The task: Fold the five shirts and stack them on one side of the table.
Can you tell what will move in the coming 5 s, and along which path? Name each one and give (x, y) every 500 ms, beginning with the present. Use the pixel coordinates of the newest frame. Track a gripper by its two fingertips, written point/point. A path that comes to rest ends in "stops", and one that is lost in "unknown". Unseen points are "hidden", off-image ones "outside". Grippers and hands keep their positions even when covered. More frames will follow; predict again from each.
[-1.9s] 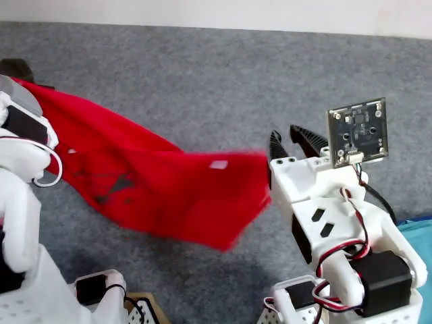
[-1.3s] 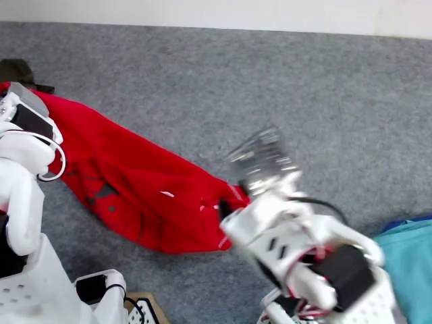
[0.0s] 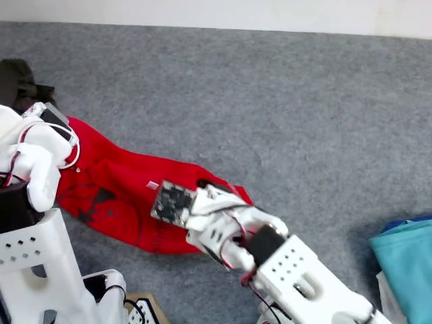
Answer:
red T-shirt with bear print: (134, 192) (132, 192) (131, 192) (132, 191) (141, 187) (149, 172) (157, 155) (174, 175) (170, 184) (172, 178) (184, 169)
left gripper: (51, 110)/(47, 115) (55, 113)/(50, 117) (58, 115)/(53, 120) (61, 118)/(56, 123) (63, 120)/(58, 124) (42, 102)/(37, 107) (14, 80)/(11, 85) (1, 132)/(0, 141) (0, 102)/(0, 111) (35, 68)/(31, 85) (93, 54)/(82, 85)
right gripper: (184, 197)/(200, 182) (181, 194)/(196, 178) (179, 190)/(192, 175) (182, 182)/(192, 169) (205, 156)/(212, 151) (243, 147)/(251, 142) (283, 141)/(294, 135) (322, 163)/(335, 153) (317, 157)/(330, 147) (298, 134)/(310, 126) (277, 108)/(288, 102)

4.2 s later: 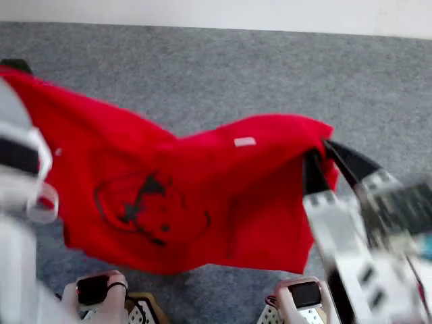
red T-shirt with bear print: (165, 184) (177, 174) (189, 165) (189, 170) (189, 170) (189, 170) (189, 170) (189, 170) (191, 168) (194, 165) (194, 162)
left gripper: (0, 77)/(0, 85) (58, 63)/(51, 85) (116, 49)/(103, 85) (144, 53)/(98, 97) (127, 157)/(86, 169) (136, 228)/(88, 225) (134, 222)/(88, 223) (128, 228)/(93, 233) (134, 211)/(103, 217) (143, 189)/(114, 193) (143, 189)/(114, 193)
right gripper: (311, 150)/(323, 140) (290, 124)/(301, 116) (269, 97)/(279, 92) (266, 119)/(295, 102) (256, 182)/(289, 169) (254, 206)/(282, 194) (248, 199)/(275, 189) (248, 200)/(273, 190) (252, 208)/(272, 199) (257, 217)/(271, 211) (266, 199)/(275, 195)

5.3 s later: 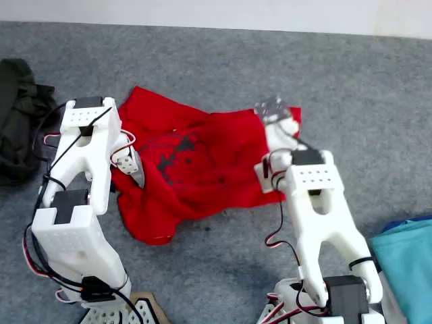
red T-shirt with bear print: (194, 161) (194, 158) (194, 157) (194, 157) (193, 158) (193, 159) (192, 158) (191, 157) (191, 155) (191, 151) (190, 146)
left gripper: (143, 188)/(114, 192) (144, 191)/(115, 196) (144, 193)/(115, 198) (155, 201)/(115, 208) (165, 210)/(115, 218) (169, 215)/(116, 222) (156, 216)/(118, 217) (144, 213)/(125, 211) (137, 201)/(131, 198) (140, 183)/(135, 179) (132, 171)/(126, 169)
right gripper: (271, 188)/(277, 186) (286, 169)/(292, 167) (288, 163)/(294, 162) (279, 177)/(285, 176) (271, 191)/(277, 189) (266, 196)/(273, 194) (266, 195)/(272, 193) (266, 195)/(272, 193) (266, 195)/(272, 193) (267, 189)/(273, 187) (271, 175)/(277, 173)

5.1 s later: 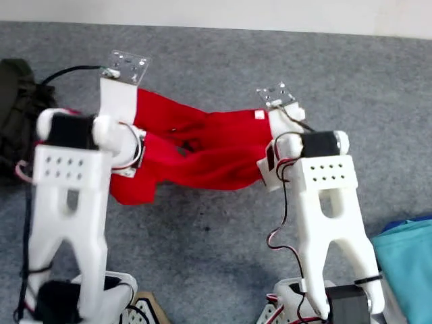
red T-shirt with bear print: (190, 144) (179, 143) (167, 148) (170, 160) (173, 171) (174, 176) stops
left gripper: (130, 169)/(124, 167) (102, 155)/(96, 154) (82, 147)/(77, 148) (88, 154)/(83, 154) (94, 161)/(89, 160) (98, 170)/(81, 170) (100, 179)/(64, 183) (93, 184)/(45, 193) (82, 182)/(38, 194) (88, 181)/(51, 190) (94, 183)/(51, 190)
right gripper: (272, 171)/(278, 169) (286, 162)/(292, 160) (283, 159)/(290, 157) (273, 147)/(280, 145) (263, 135)/(269, 133) (255, 131)/(265, 127) (248, 132)/(264, 126) (235, 136)/(255, 128) (221, 143)/(241, 134) (217, 149)/(236, 138) (148, 179)/(165, 164)

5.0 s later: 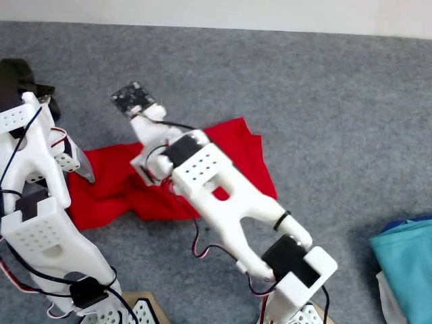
left gripper: (94, 183)/(51, 190) (94, 183)/(51, 190) (96, 182)/(53, 190) (92, 171)/(46, 181) (86, 159)/(35, 173) (84, 162)/(33, 176) (83, 162)/(32, 176) (83, 162)/(32, 176) (84, 163)/(32, 177) (83, 165)/(32, 179) (73, 161)/(25, 179)
right gripper: (148, 179)/(165, 164) (128, 200)/(144, 184) (124, 192)/(140, 176) (133, 184)/(149, 169) (139, 173)/(156, 160) (137, 172)/(154, 161) (139, 180)/(155, 168) (146, 178)/(162, 165) (151, 176)/(167, 164) (152, 174)/(170, 163) (144, 173)/(163, 164)

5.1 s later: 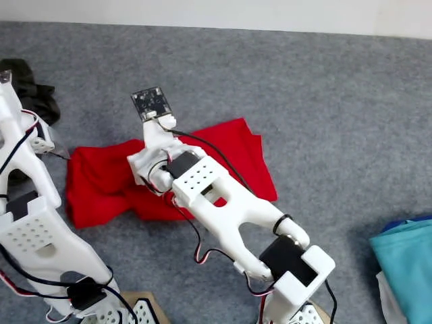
left gripper: (71, 160)/(23, 180) (72, 161)/(23, 180) (77, 168)/(31, 184) (84, 175)/(46, 189) (87, 171)/(53, 186) (86, 169)/(57, 184) (85, 168)/(60, 183) (85, 169)/(57, 183) (83, 170)/(60, 183) (77, 174)/(64, 182) (82, 176)/(76, 179)
right gripper: (142, 173)/(161, 164) (133, 181)/(150, 172) (144, 178)/(152, 172) (162, 170)/(168, 165) stops

